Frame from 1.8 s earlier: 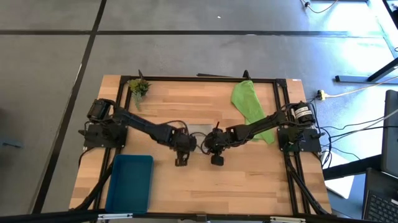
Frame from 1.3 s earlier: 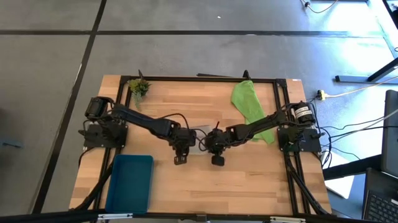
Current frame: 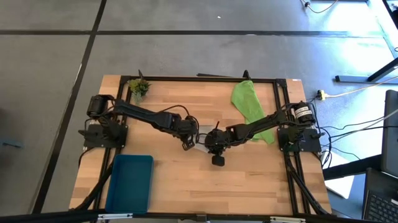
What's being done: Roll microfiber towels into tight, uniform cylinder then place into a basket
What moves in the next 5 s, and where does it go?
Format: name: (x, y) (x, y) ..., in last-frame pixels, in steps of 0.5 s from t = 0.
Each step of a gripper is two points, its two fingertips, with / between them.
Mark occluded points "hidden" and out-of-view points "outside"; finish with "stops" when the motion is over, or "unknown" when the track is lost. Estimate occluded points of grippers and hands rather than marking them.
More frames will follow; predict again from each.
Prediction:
robot's left gripper: (189, 133)/(189, 133) (189, 133)/(189, 133) (187, 143)/(187, 143) (185, 155)/(185, 156) (185, 156)/(185, 160) (186, 151)/(186, 156) (185, 152)/(185, 156) (184, 155)/(184, 155) (189, 143)/(189, 143) (191, 137)/(191, 137) (193, 133)/(193, 133)

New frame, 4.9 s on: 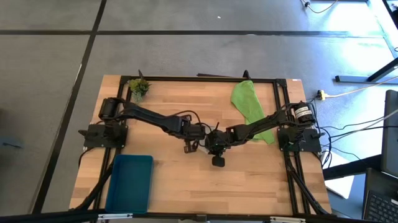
grey microfiber towel: (201, 138) (201, 138) (203, 136) (204, 135) (205, 137) (205, 140) (206, 142) (205, 145) (204, 149) (200, 151) (198, 153)
robot's left gripper: (193, 133)/(193, 133) (194, 133)/(194, 133) (194, 134)/(194, 134) (195, 134)/(195, 134) (196, 136)/(196, 136) (197, 139)/(197, 139) (197, 147)/(197, 147) (194, 154)/(194, 154) (192, 157)/(192, 157) (189, 158)/(189, 158) (186, 160)/(186, 160)
robot's right gripper: (211, 155)/(211, 154) (211, 155)/(211, 154) (213, 152)/(213, 151) (216, 149)/(216, 148) (220, 147)/(219, 147) (225, 150)/(225, 149) (226, 153)/(226, 152) (226, 153)/(226, 153) (223, 157)/(223, 156) (216, 157)/(216, 156) (207, 156)/(207, 156)

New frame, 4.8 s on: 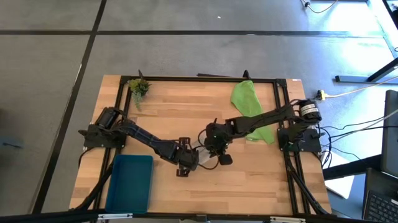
grey microfiber towel: (198, 152) (197, 153) (195, 153) (193, 153) (192, 153) (190, 154) (188, 155) stops
robot's left gripper: (187, 159)/(187, 159) (186, 160)/(186, 160) (182, 160)/(182, 160) (180, 163)/(180, 163) (177, 164)/(177, 164) (175, 164)/(175, 164) (175, 164)/(175, 164) (170, 162)/(170, 162) (170, 160)/(171, 162) (169, 155)/(170, 159) (177, 163)/(178, 167)
robot's right gripper: (210, 157)/(210, 156) (203, 154)/(203, 154) (204, 152)/(204, 151) (204, 151)/(204, 151) (204, 151)/(204, 151) (202, 154)/(202, 154) (196, 153)/(196, 153) stops

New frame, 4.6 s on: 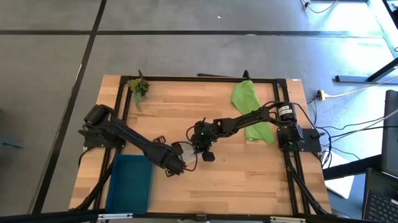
robot's left gripper: (169, 154)/(170, 158) (178, 166)/(179, 170) (176, 166)/(177, 169) (176, 167)/(176, 170) (176, 168)/(176, 168) (176, 169)/(176, 169) stops
robot's right gripper: (196, 152)/(196, 151) (196, 152)/(196, 151) (195, 153)/(195, 152) (194, 155)/(192, 149) (199, 148)/(197, 142) (202, 160)/(199, 154) (197, 157)/(194, 152) (196, 152)/(195, 151) (200, 164)/(200, 163) (200, 168)/(199, 167) (199, 162)/(199, 161)

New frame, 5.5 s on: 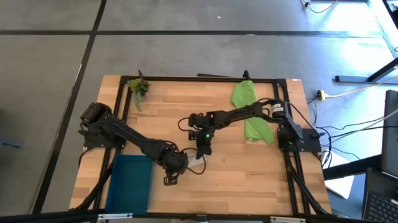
grey microfiber towel: (190, 160) (189, 159) (189, 158) (189, 158) (189, 156) (190, 154) (189, 152) stops
robot's left gripper: (174, 172)/(174, 172) (174, 171)/(174, 171) (175, 171)/(175, 171) (175, 169)/(175, 171) (175, 170)/(175, 170) (175, 164)/(175, 164) (173, 149)/(173, 149) (170, 146)/(170, 146) stops
robot's right gripper: (198, 158)/(198, 157) (195, 152)/(195, 152) (195, 151)/(195, 151) (195, 152)/(195, 151) (195, 151)/(195, 151) (195, 151)/(195, 151) (196, 151)/(196, 151) (195, 151)/(195, 150) (195, 151)/(195, 150) (193, 153)/(193, 151) (192, 150)/(192, 148)

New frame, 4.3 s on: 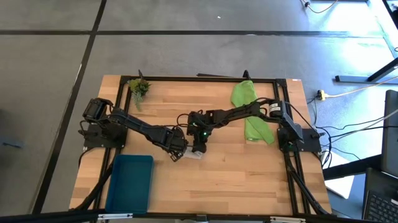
robot's right gripper: (193, 152)/(193, 151) (192, 151)/(192, 150) (192, 151)/(192, 149) (191, 148)/(191, 145) (193, 146)/(193, 142) (194, 140)/(194, 136) (194, 151)/(192, 146) (197, 148)/(195, 143) (193, 148)/(192, 143) stops

